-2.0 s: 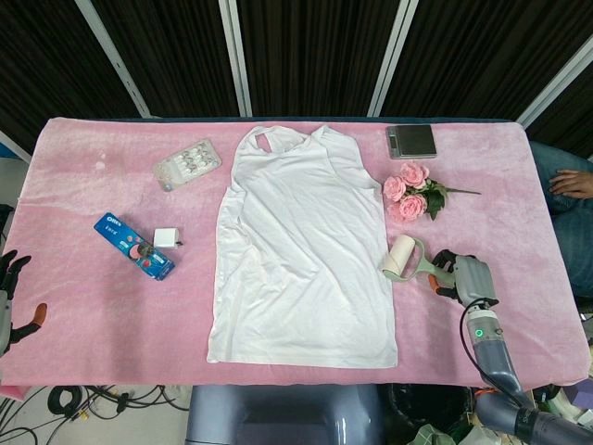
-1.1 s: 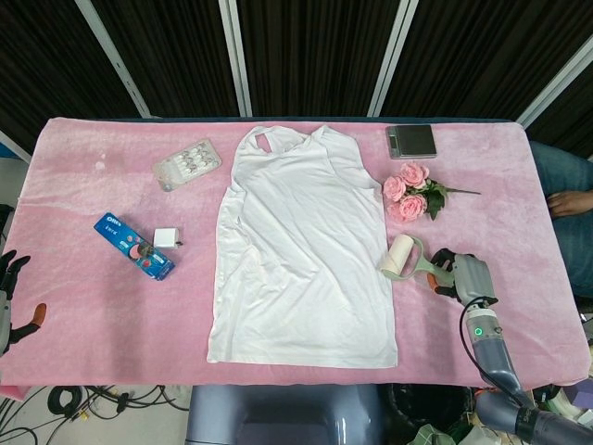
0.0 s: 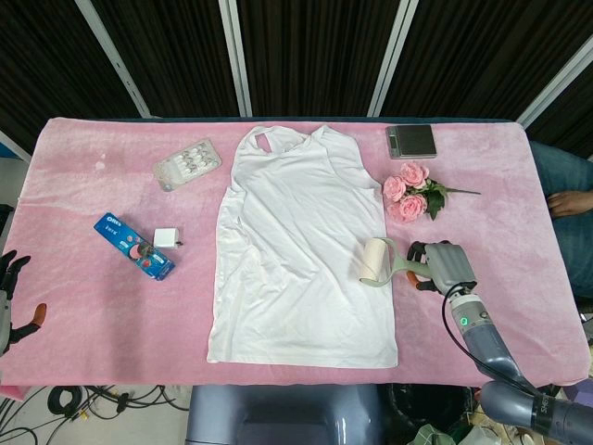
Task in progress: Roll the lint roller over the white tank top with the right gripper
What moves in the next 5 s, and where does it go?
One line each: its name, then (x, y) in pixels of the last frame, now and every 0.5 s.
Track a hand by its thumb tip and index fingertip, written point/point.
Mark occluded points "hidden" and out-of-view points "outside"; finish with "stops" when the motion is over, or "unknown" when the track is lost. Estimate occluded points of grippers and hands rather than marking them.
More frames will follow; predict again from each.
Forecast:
green lint roller: (394, 264) (384, 263) (374, 264) (357, 260) (333, 258) (319, 259) (334, 261) (355, 264) (374, 266) (379, 265) (353, 261)
right robot hand: (409, 272)/(410, 260) (398, 270)/(398, 259) (388, 271)/(389, 260) (371, 267)/(372, 256) (348, 264)/(348, 254) (334, 266)/(333, 255) (351, 269)/(350, 258) (372, 273)/(371, 261) (391, 275)/(391, 264) (395, 273)/(396, 262) (367, 268)/(367, 256)

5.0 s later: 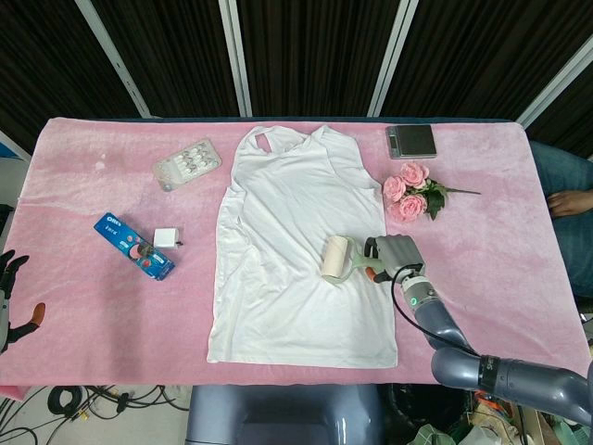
green lint roller: (353, 261) (321, 264) (307, 265) (320, 266) (350, 266) (378, 267) (402, 262) (425, 249) (443, 251) (443, 261) (445, 268)
right robot hand: (367, 268)/(367, 256) (336, 272)/(335, 261) (322, 271)/(321, 260) (337, 272)/(335, 261) (368, 274)/(367, 262) (396, 276)/(395, 265) (418, 273)/(419, 261) (439, 262)/(441, 250) (457, 264)/(459, 252) (457, 273)/(460, 255) (463, 279)/(469, 235)
human hand: (549, 196)/(543, 203) (549, 196)/(543, 203) (549, 196)/(543, 203) (549, 196)/(543, 203) (549, 196)/(543, 203) (549, 196)/(543, 203) (548, 196)/(543, 203) (548, 197)/(543, 204) (549, 202)/(544, 210) (552, 212)/(546, 222) (552, 216)/(548, 227)

